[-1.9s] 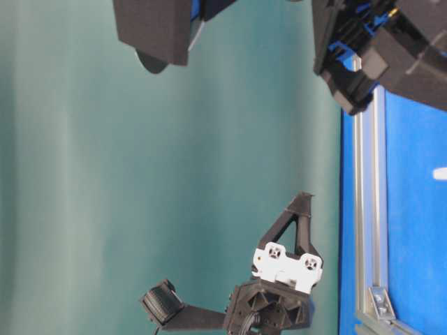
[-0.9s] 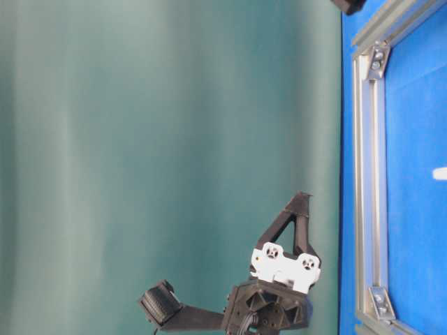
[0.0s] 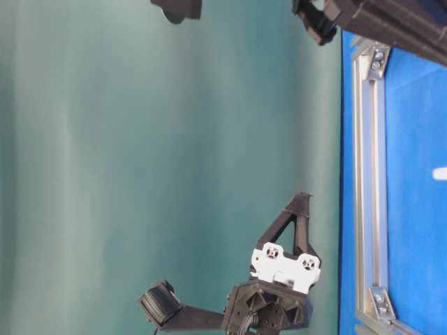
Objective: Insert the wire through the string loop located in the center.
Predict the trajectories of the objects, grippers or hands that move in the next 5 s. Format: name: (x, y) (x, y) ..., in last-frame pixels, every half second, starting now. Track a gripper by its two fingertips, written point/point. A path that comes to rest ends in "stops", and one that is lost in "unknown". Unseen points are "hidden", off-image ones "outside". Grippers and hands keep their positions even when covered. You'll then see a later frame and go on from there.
left gripper: (306, 193)/(304, 193) (306, 193)/(304, 193) (306, 193)/(304, 193) (306, 193)/(304, 193) (306, 193)/(304, 193) (306, 193)/(304, 193) (306, 193)/(304, 193) (313, 196)/(311, 195) (336, 201)/(332, 200) (371, 209)/(363, 205) (387, 214)/(370, 207)

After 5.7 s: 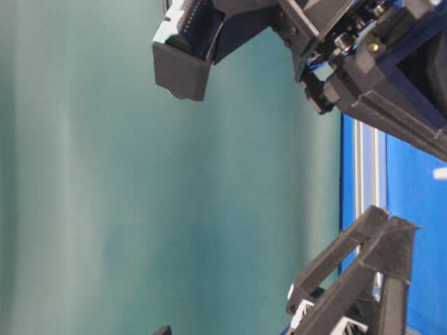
left gripper: (409, 223)/(381, 209) (424, 225)/(406, 211) (438, 227)/(431, 213) (446, 228)/(446, 214) (446, 227)/(446, 213) (446, 225)/(446, 211) outside outside outside outside outside
right gripper: outside outside outside outside outside outside outside outside outside (446, 166)/(446, 140) (433, 139)/(446, 98)

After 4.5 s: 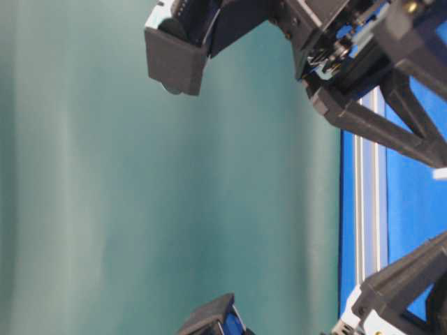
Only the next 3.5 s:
right gripper: (446, 166)/(446, 140) (432, 138)/(446, 97) (421, 134)/(446, 91) (420, 134)/(446, 91) (420, 134)/(446, 91) (408, 134)/(438, 91) (374, 135)/(413, 93) (341, 135)/(389, 95)

